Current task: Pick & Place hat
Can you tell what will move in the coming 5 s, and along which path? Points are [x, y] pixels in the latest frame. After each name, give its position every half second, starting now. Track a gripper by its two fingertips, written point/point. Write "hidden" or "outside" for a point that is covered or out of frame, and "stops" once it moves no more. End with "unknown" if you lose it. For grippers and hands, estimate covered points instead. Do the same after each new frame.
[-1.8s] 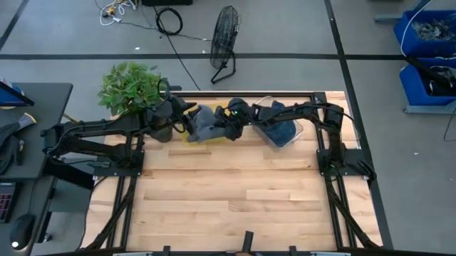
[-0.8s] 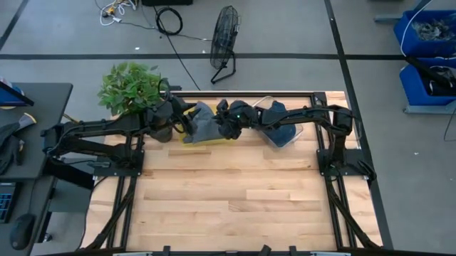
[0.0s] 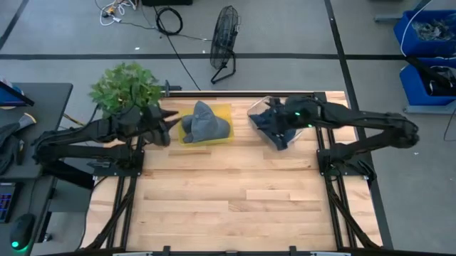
robot's left gripper: [179, 112]/[181, 117] [180, 121]/[182, 127] [178, 129]/[179, 135] [181, 140]/[181, 146] stops
robot's right gripper: [257, 127]/[257, 125] [274, 130]/[274, 129] [285, 130]/[285, 129] [287, 134]/[287, 134] stops

